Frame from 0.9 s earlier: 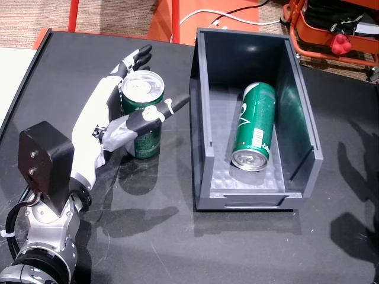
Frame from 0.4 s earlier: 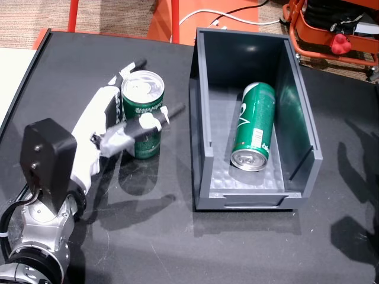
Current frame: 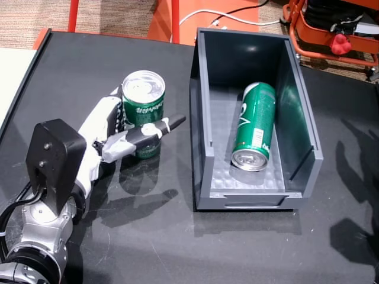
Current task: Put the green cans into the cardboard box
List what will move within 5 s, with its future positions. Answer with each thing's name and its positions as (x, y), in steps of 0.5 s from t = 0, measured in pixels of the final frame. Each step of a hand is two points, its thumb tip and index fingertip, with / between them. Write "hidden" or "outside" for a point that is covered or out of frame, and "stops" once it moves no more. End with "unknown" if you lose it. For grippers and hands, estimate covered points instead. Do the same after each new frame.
green soda can: (143, 115) (139, 110) (105, 108) (102, 93) (111, 37) (181, 17) (205, 41) (213, 73) (219, 98) (213, 98) (207, 99)
green soda can: (254, 127) (254, 127) (254, 127) (254, 127) (254, 127) (245, 126) (241, 125) (239, 125) (238, 124) (240, 124) (241, 125)
gray plastic bin: (252, 121) (252, 121) (252, 121) (252, 121) (252, 121) (239, 121) (233, 120) (229, 119) (225, 118) stops
left robot hand: (185, 118)/(142, 78) (164, 116)/(140, 84) (129, 95)/(127, 85) (128, 81)/(126, 70) (137, 18)/(129, 13) (217, 21)/(205, 0) (244, 51)/(237, 24) (253, 82)/(253, 54) (258, 101)/(261, 73) (240, 69)/(234, 47) (223, 37)/(208, 21)
right robot hand: outside outside outside outside (340, 131)/(343, 106) (296, 142)/(296, 107) (283, 144)/(282, 106) (279, 142)/(279, 103) (276, 140)/(277, 101) stops

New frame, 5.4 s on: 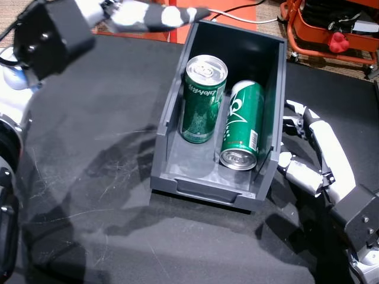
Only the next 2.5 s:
left robot hand: (209, 12)/(187, 0) (177, 34)/(160, 14) (145, 56)/(133, 27) (111, 73)/(110, 47) (75, 87)/(88, 67) (47, 99)/(70, 83)
right robot hand: (275, 139)/(276, 101) (293, 129)/(289, 96) (311, 119)/(303, 90) (330, 111)/(321, 85) (349, 102)/(340, 79) (364, 96)/(356, 74)

